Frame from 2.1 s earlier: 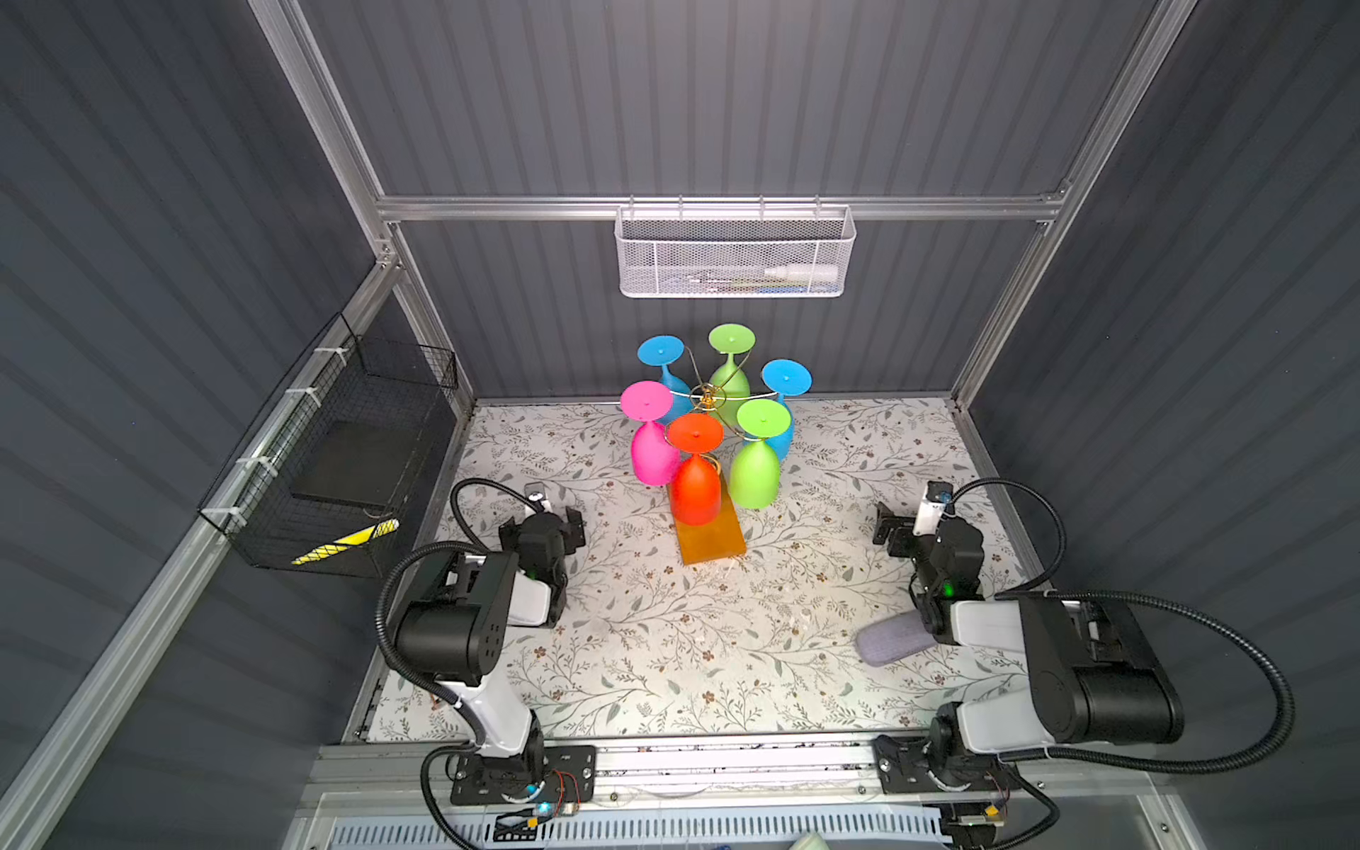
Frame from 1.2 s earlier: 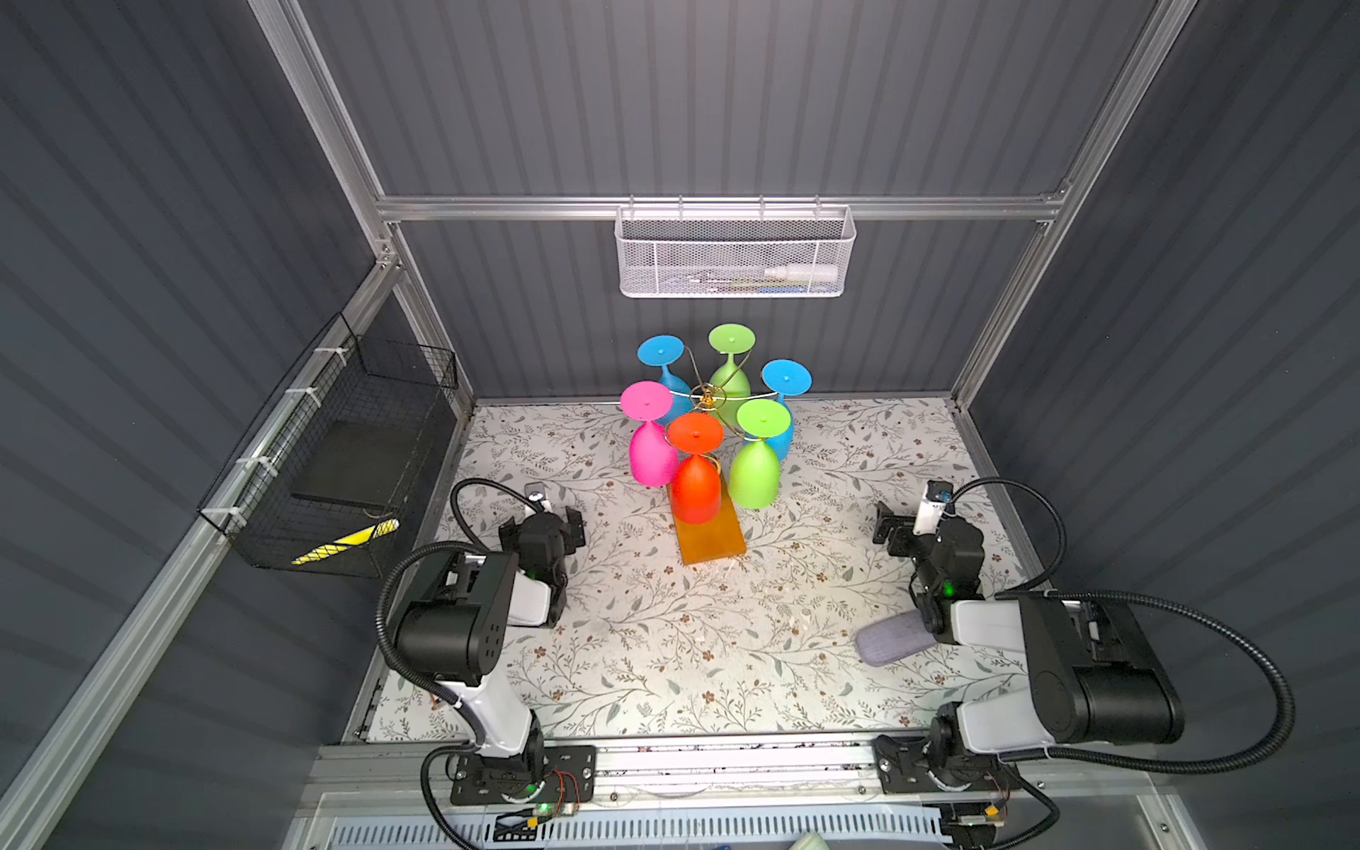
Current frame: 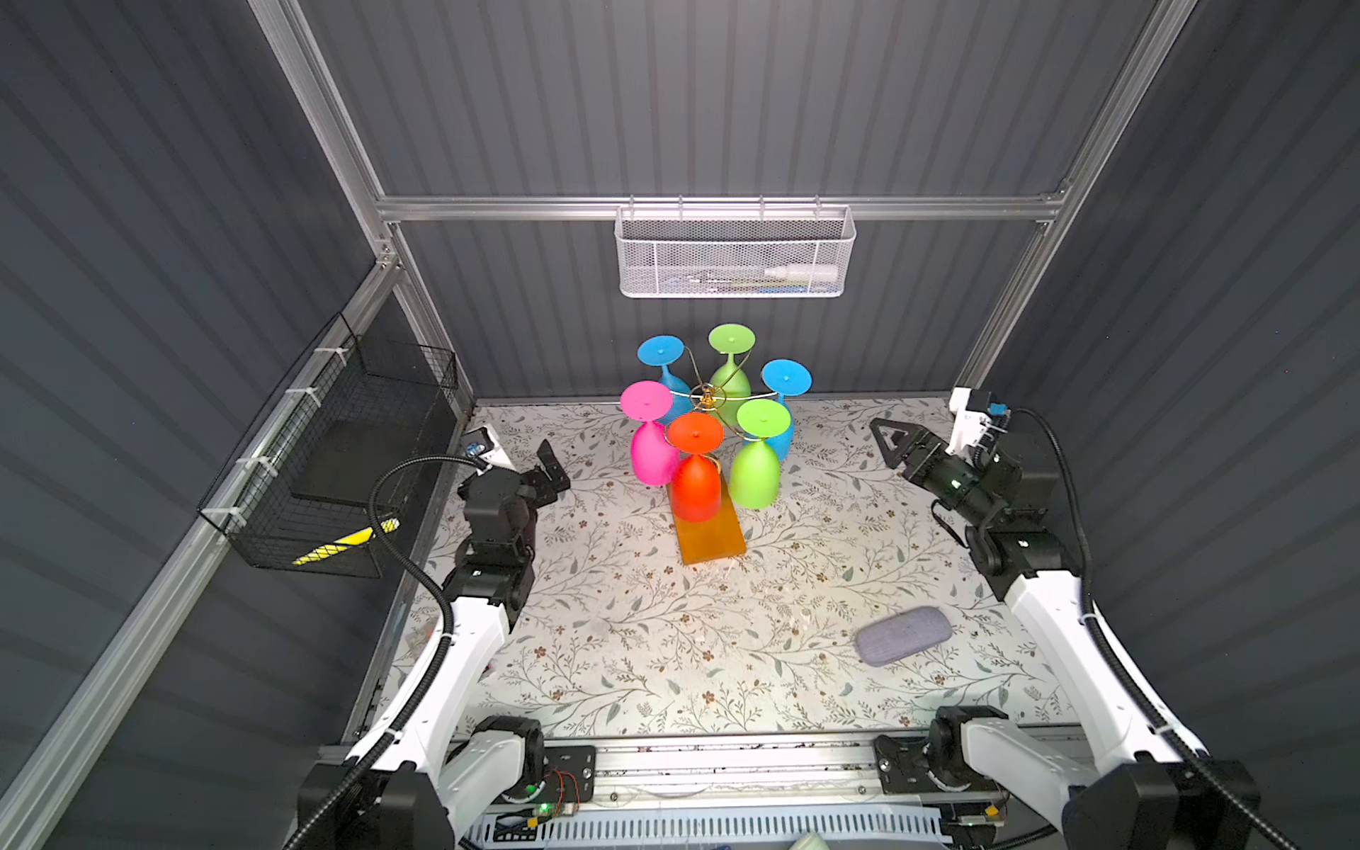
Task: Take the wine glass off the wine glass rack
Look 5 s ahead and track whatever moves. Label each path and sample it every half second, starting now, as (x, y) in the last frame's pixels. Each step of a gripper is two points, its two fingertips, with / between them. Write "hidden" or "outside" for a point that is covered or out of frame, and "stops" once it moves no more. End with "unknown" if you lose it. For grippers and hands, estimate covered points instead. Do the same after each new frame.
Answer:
green plastic wine glass: (757, 455) (757, 455) (757, 455) (757, 451) (757, 436) (757, 437) (748, 447) (742, 439) (748, 425) (759, 420) (790, 439)
robot's right gripper: (872, 422)/(893, 435) (807, 423)/(814, 435) (785, 418)/(789, 429) (775, 418)/(776, 425) (776, 418)/(776, 420) (781, 418)/(781, 420) (769, 429)/(769, 430) (761, 421)/(761, 423) (765, 409)/(766, 411) (775, 403)/(776, 405) (805, 422)/(806, 423)

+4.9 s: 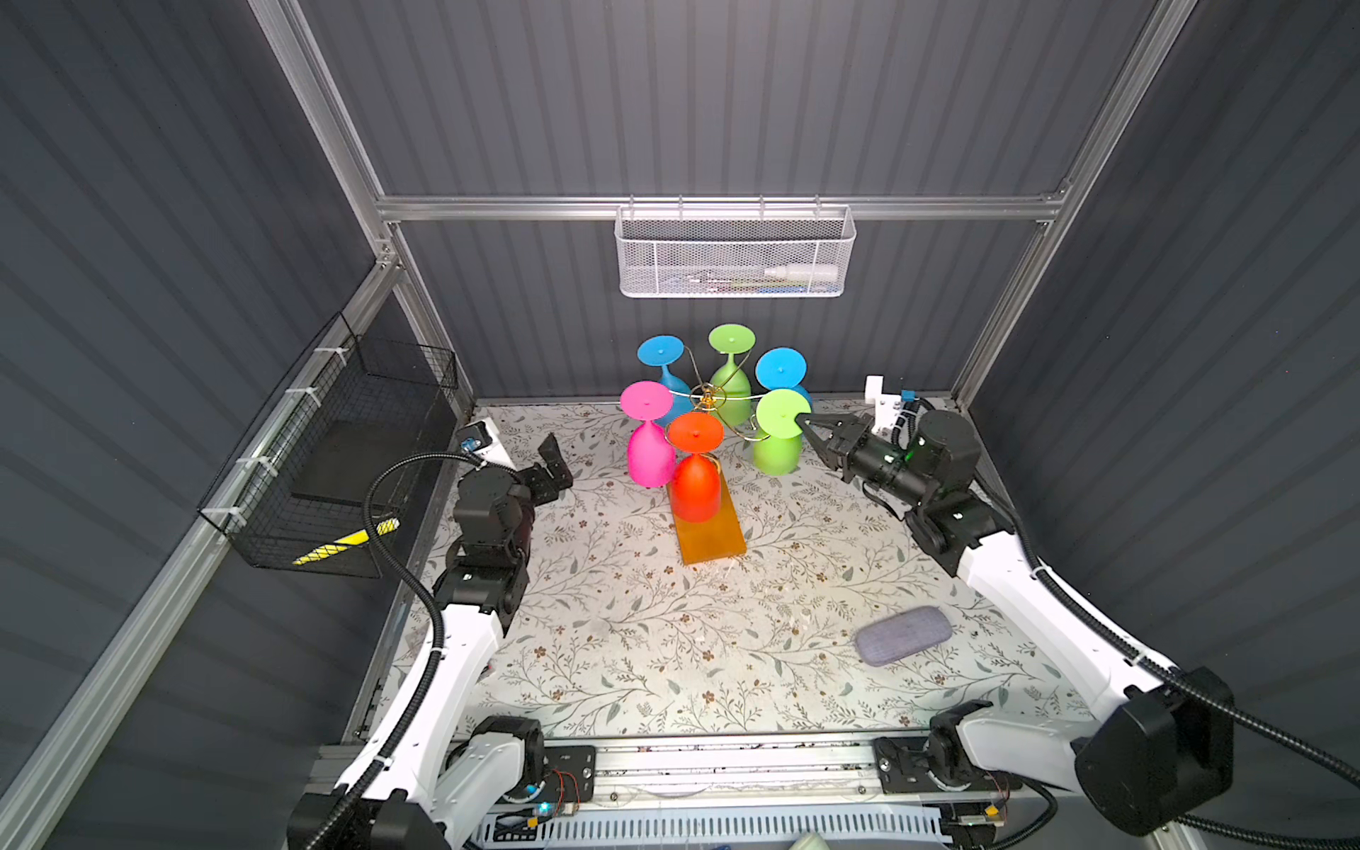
green plastic wine glass: (780, 433) (833, 461) (861, 409) (841, 369) (778, 373) (752, 377) (737, 371) (730, 354) stops
robot's left gripper: (495, 458)/(551, 438) (492, 458)/(548, 437) (507, 410)/(559, 398) (620, 351)/(646, 370) (709, 366)/(722, 388) (736, 381)/(741, 392) (736, 383)/(736, 384) (700, 342)/(699, 342) stops
robot's right gripper: (797, 417)/(798, 419) (849, 449)/(849, 450) (891, 407)/(892, 408) (851, 381)/(852, 380) (787, 387)/(789, 386) (764, 393)/(765, 392) (761, 396)/(776, 386) (786, 409)/(829, 376) (752, 408)/(794, 359) (731, 387)/(771, 332) (711, 382)/(748, 325)

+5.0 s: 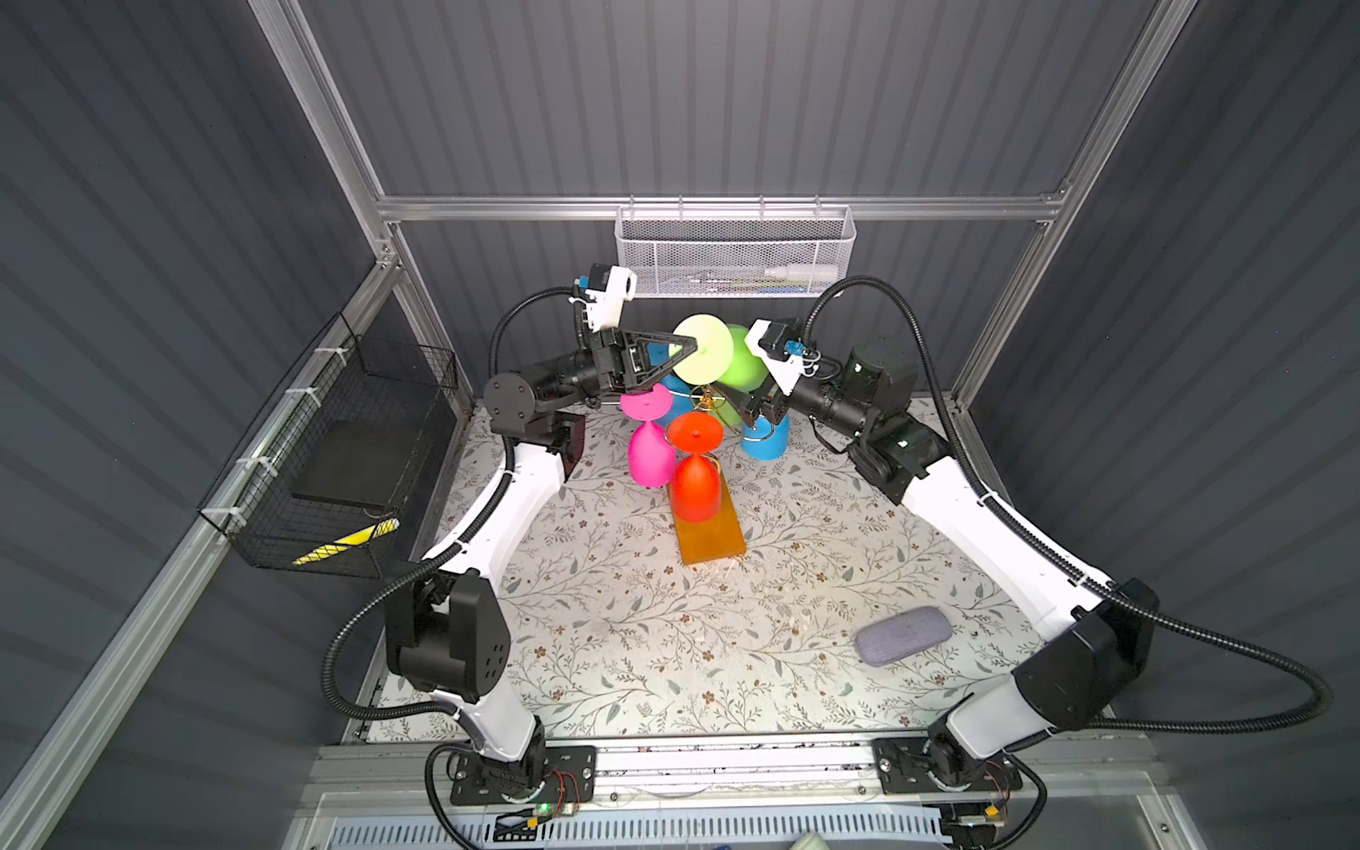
green plastic wine glass: (720, 353) (720, 353) (720, 353) (720, 355) (737, 353) (752, 352) (745, 368) (742, 376) stops
robot's left gripper: (695, 345)/(694, 344) (694, 343)/(693, 343) (694, 343)/(693, 343) (693, 344)/(693, 343) (691, 343)/(680, 341) (649, 337)/(672, 350) (675, 365)/(706, 399) (676, 345)/(705, 381) (688, 350)/(712, 383) (695, 348)/(708, 366) (699, 350)/(702, 353)
robot's right gripper: (710, 381)/(747, 324) (704, 378)/(739, 325) (705, 381)/(745, 326) (708, 383)/(745, 333) (721, 387)/(757, 344) (744, 402)/(780, 364) (744, 428)/(777, 390) (747, 432)/(780, 395) (742, 432)/(774, 395) stops

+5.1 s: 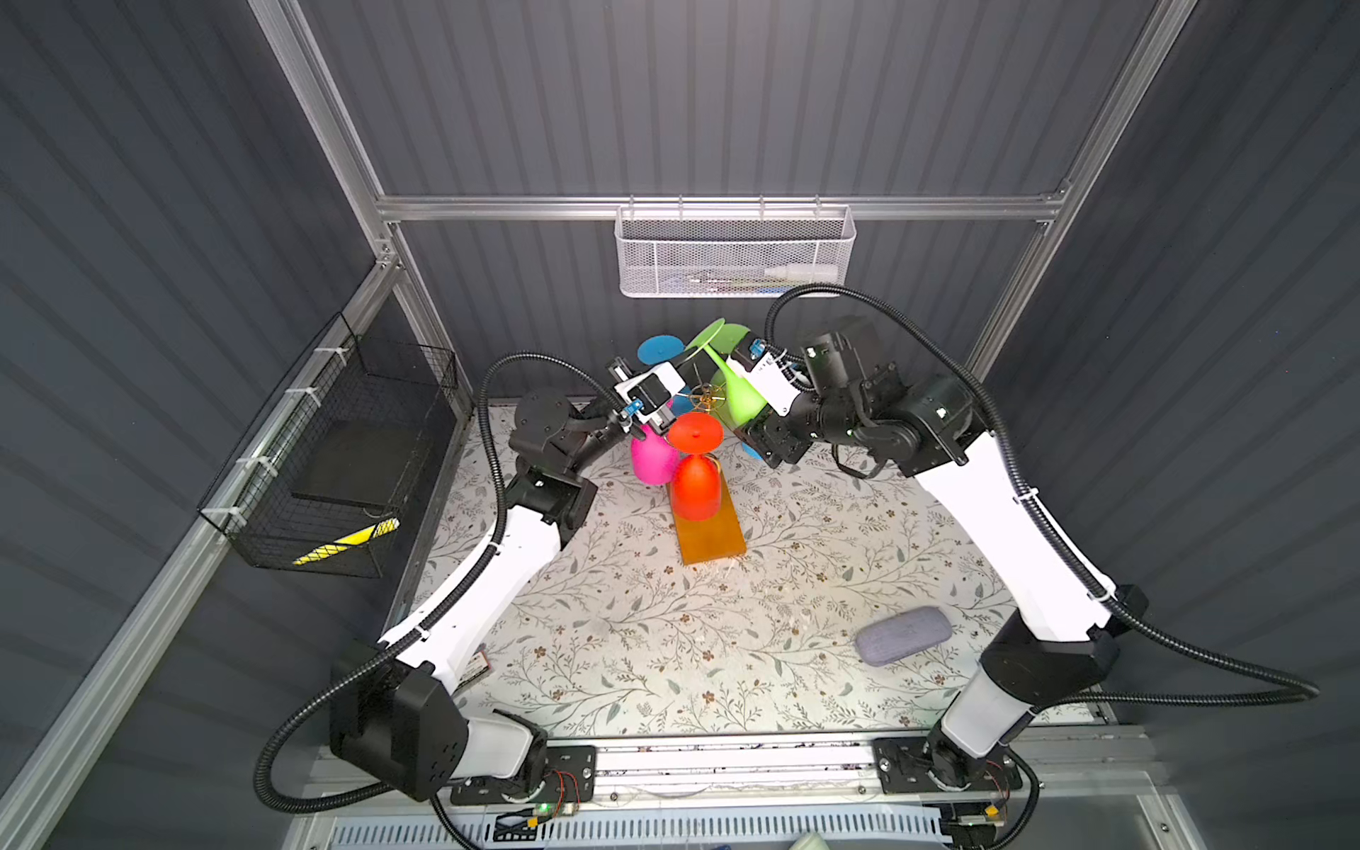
green plastic wine glass: (742, 382) (735, 376) (727, 370) (724, 369) (722, 370) (722, 372) (733, 360) (837, 331) (885, 383) (868, 411) (842, 423)
robot's left gripper: (699, 350)/(701, 353) (695, 346)/(697, 348) (657, 347)/(659, 348) (645, 358)/(647, 359) (648, 364)/(651, 364) (650, 365)/(652, 366) (639, 362)/(656, 368) (586, 365)/(647, 377) (526, 401)/(593, 401) (510, 429)/(578, 428) (507, 437)/(575, 436)
robot's right gripper: (736, 436)/(772, 394) (736, 434)/(779, 385) (779, 433)/(823, 387) (796, 407)/(822, 385) (781, 383)/(801, 375) (772, 371)/(775, 370) (777, 366)/(779, 365) (878, 337)/(880, 336) (935, 391)/(937, 392) (909, 410)/(912, 410) (872, 414)/(874, 414)

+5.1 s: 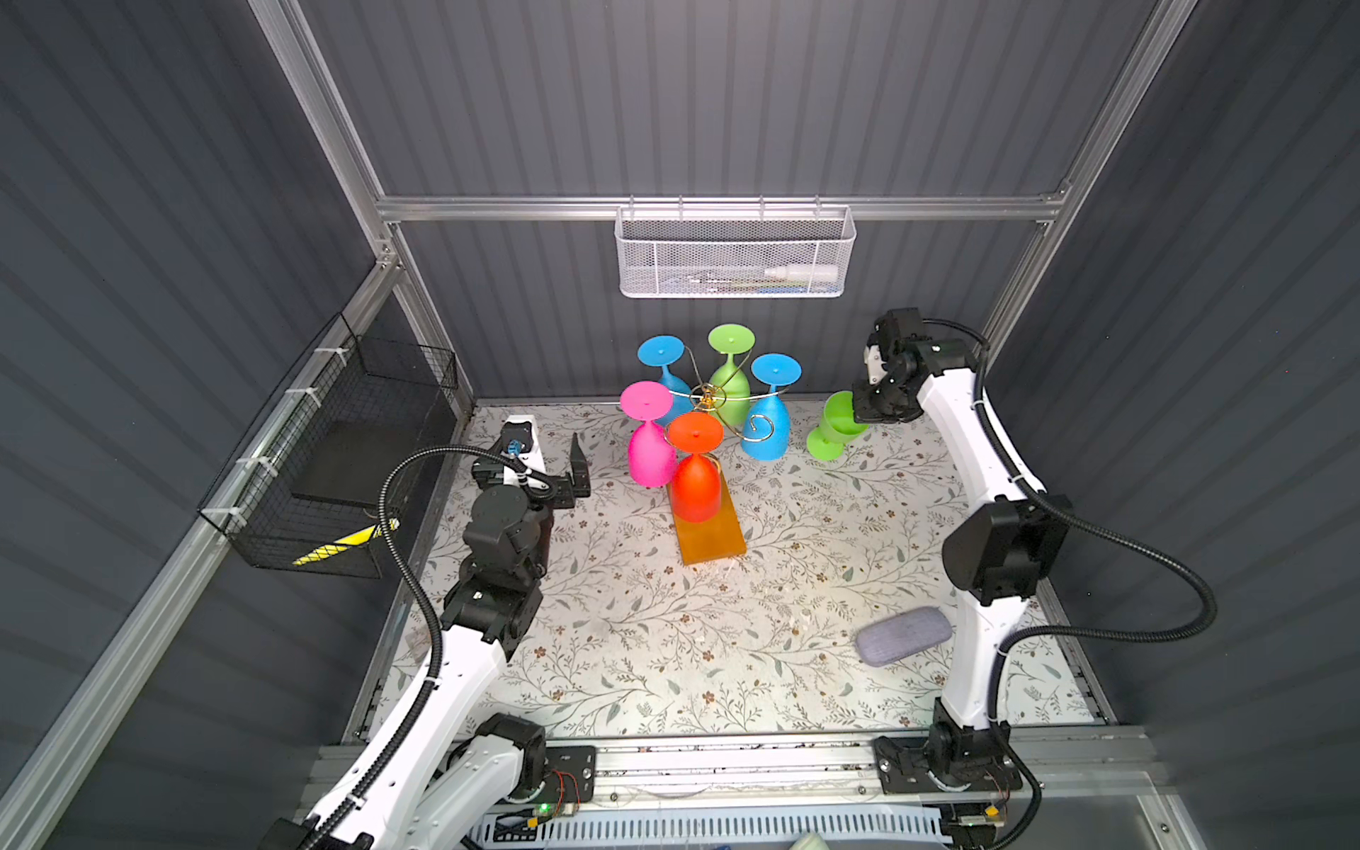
robot's right gripper: (866, 415)/(868, 415) (857, 424)/(859, 424) (849, 425)/(856, 424) (851, 402)/(872, 404) (838, 373)/(855, 386) (803, 350)/(812, 364) (787, 352)/(796, 365) (786, 360)/(791, 366) (786, 356)/(787, 358) (793, 356)/(794, 358) (799, 360)/(799, 362)

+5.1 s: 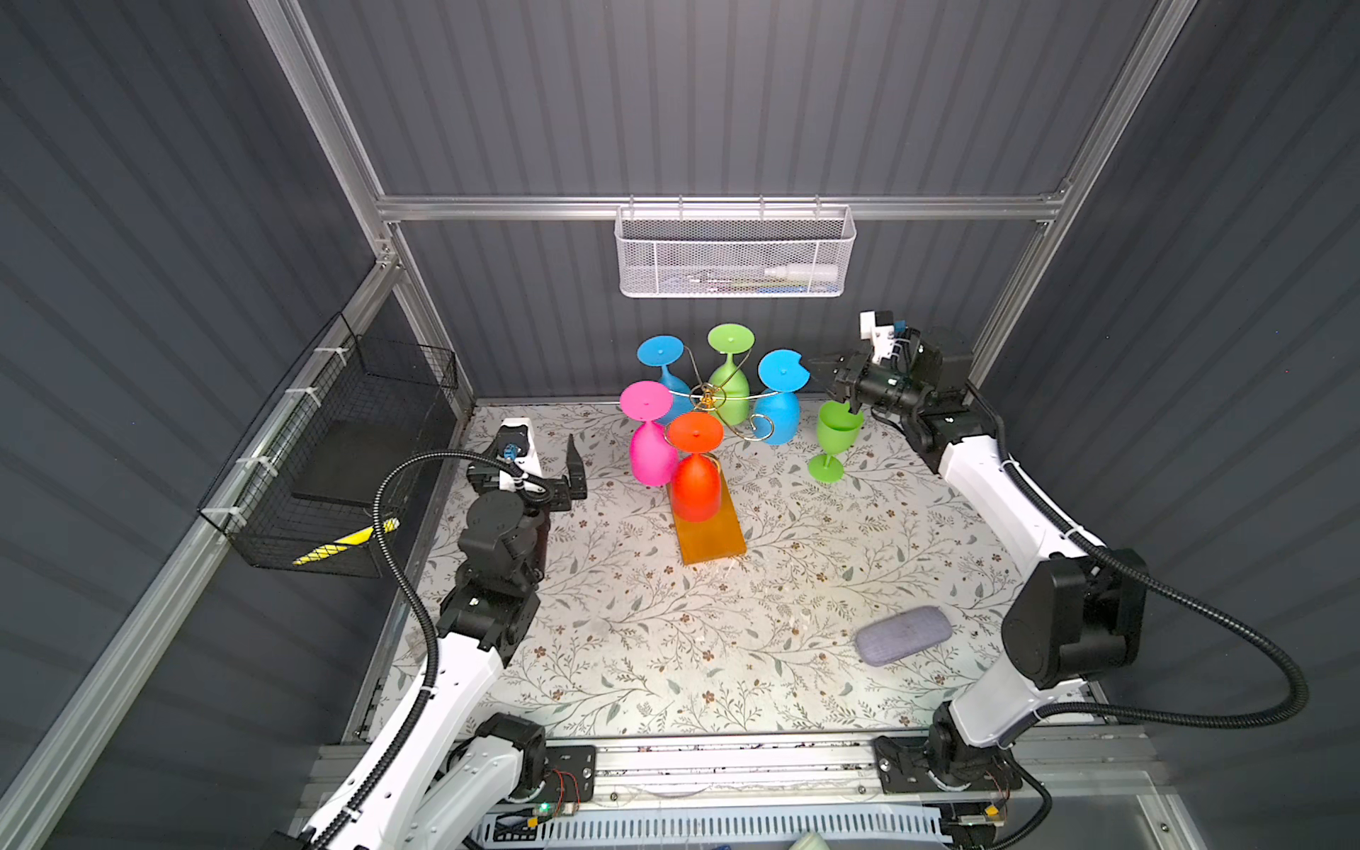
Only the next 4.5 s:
blue plastic wine glass: (780, 397) (769, 404) (760, 394) (757, 386) (781, 377) (811, 368) (830, 361) (820, 355) (790, 358) (762, 368)
robot's left gripper: (502, 440)/(571, 439) (502, 440)/(571, 439) (500, 440)/(569, 438) (500, 440)/(569, 438) (500, 440)/(569, 438) (500, 440)/(569, 438) (537, 387)/(590, 391) (672, 369)/(691, 380) (730, 371)/(737, 386) (743, 370)/(748, 381)
robot's right gripper: (800, 361)/(801, 362) (789, 368)/(790, 370) (781, 354)/(782, 356) (774, 349)/(774, 350) (793, 342)/(793, 343) (840, 333)/(840, 334) (863, 331)/(864, 332) (842, 332)/(843, 332) (810, 338)/(812, 338) (776, 348)/(777, 348)

